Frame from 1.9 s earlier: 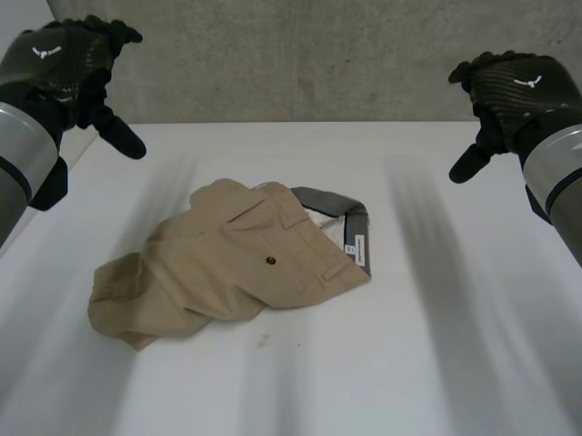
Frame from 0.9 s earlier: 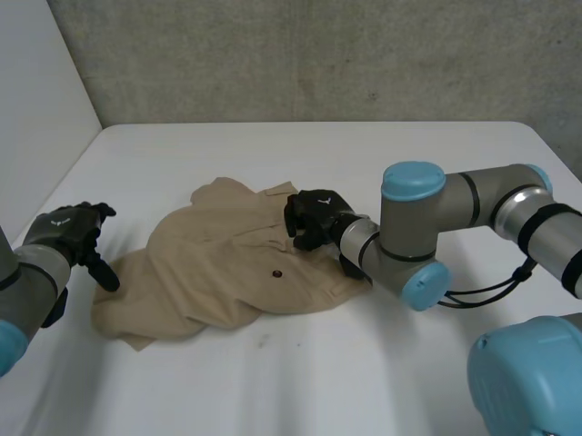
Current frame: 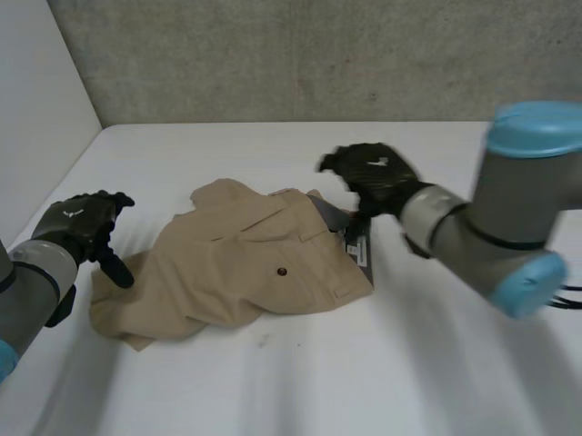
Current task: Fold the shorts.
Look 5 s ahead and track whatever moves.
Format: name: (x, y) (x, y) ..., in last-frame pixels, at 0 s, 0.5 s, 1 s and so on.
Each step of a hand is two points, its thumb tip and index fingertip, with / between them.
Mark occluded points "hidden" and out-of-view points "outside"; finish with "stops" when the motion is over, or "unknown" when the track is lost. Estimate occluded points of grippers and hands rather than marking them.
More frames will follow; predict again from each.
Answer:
khaki shorts: (236, 262) (247, 254) (262, 256) (276, 271) (277, 272) (278, 256) (281, 178) (285, 100) (291, 125) (304, 208) (310, 214)
left robot hand: (126, 282)/(132, 203) (122, 276)/(127, 194) (144, 269)/(156, 190) (191, 272)/(218, 204) (193, 304)/(212, 257) (202, 301)/(209, 276) outside outside (214, 240)/(221, 209) (202, 252)/(210, 226) (194, 247)/(201, 226)
right robot hand: (350, 240)/(320, 168) (339, 217)/(316, 175) (351, 235)/(328, 209) (387, 298)/(358, 267) (391, 300)/(364, 268) (391, 299)/(365, 266) outside outside (378, 245)/(360, 219) (399, 261)/(387, 229) (407, 275)/(400, 251)

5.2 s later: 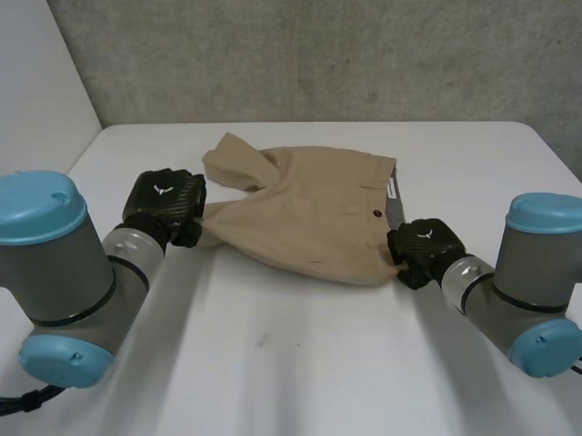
khaki shorts: (310, 213) (299, 262) (308, 256) (321, 240) (321, 241) (327, 246) (334, 253) (312, 265) (297, 278) stops
left robot hand: (194, 239)/(200, 218) (176, 364)/(187, 341) (193, 285)/(203, 265) (217, 185)/(224, 166) (220, 199)/(229, 140) (217, 241)/(228, 157) (212, 252)/(221, 167) (190, 224)/(195, 134) (230, 228)/(238, 136) (244, 256)/(252, 182) (218, 272)/(220, 226)
right robot hand: (404, 277)/(397, 261) (450, 303)/(428, 282) (454, 265)/(436, 243) (443, 219)/(433, 197) (436, 233)/(421, 180) (464, 255)/(452, 217) (420, 225)/(401, 197) (314, 260)/(265, 208) (313, 283)/(271, 212) (349, 285)/(316, 214) (358, 301)/(318, 236)

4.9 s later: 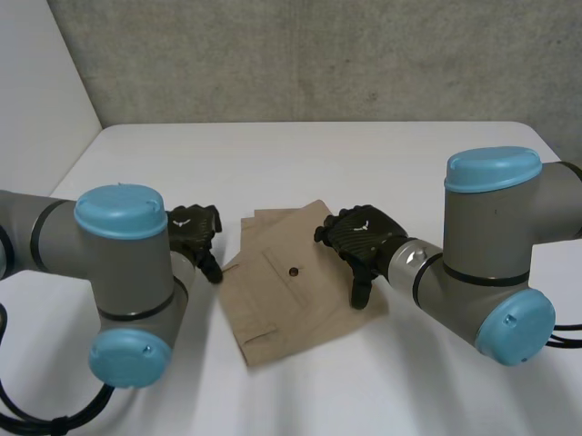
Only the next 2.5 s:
khaki shorts: (296, 283) (294, 276) (292, 269) stops
left robot hand: (216, 278)/(218, 230) (226, 249)/(229, 213) (235, 221)/(241, 196) (235, 237)/(242, 210) (214, 279)/(223, 242) (216, 253)/(223, 231)
right robot hand: (358, 303)/(317, 238) (356, 293)/(321, 226) (354, 282)/(324, 214) (352, 282)/(321, 215) stops

